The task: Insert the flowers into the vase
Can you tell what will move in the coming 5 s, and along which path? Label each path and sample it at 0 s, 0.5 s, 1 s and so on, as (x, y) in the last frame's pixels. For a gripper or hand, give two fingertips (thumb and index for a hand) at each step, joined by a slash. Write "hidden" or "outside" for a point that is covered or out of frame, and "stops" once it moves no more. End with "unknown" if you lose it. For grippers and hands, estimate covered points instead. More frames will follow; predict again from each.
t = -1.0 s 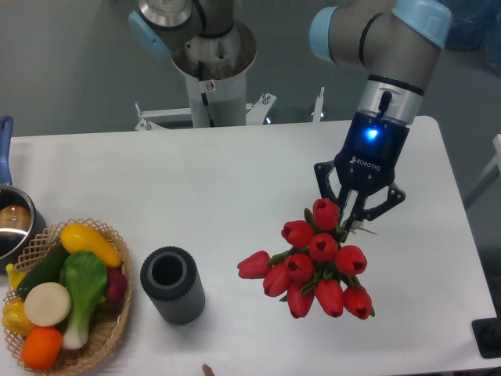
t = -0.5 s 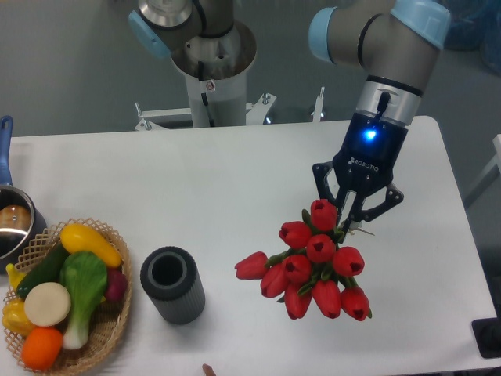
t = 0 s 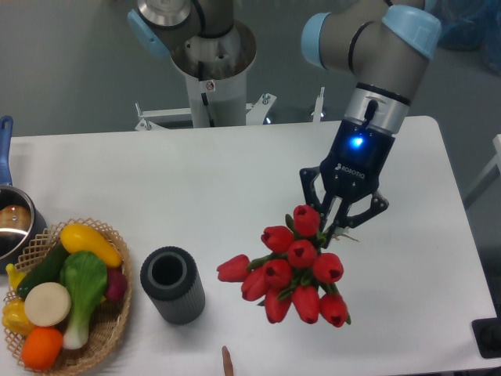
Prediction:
red tulip bouquet: (293, 267) (235, 257) (193, 221) (158, 184) (145, 152) (139, 156) (141, 173) (148, 191) (149, 209) (147, 223) (147, 233)
human hand: (208, 374)/(225, 348) (205, 374)/(214, 356) (206, 374)/(218, 359) (208, 374)/(222, 361) (211, 374)/(228, 361) stops
gripper: (324, 248)/(314, 243) (274, 258)/(265, 251) (216, 253)/(209, 244) (190, 234)/(184, 225) (168, 207)/(162, 199) (159, 209)/(154, 201) (162, 223)/(156, 214) (167, 233)/(161, 225) (166, 245)/(161, 237) (163, 253)/(158, 244) (161, 261)/(156, 252)

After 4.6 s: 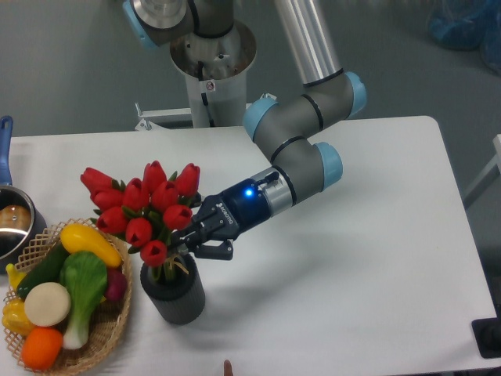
red tulip bouquet: (146, 224) (147, 234) (147, 244) (147, 252) (146, 254) (142, 263) (137, 275) (140, 268) (149, 260) stops
gripper: (163, 253)/(158, 244) (161, 262)/(156, 253) (163, 266)/(158, 257) (166, 271)/(161, 262) (166, 274)/(161, 263) (167, 274)/(160, 261) (168, 275)/(160, 259) (177, 279)/(161, 251) (207, 272)/(179, 232) (241, 264)/(211, 228) (303, 249)/(264, 220)

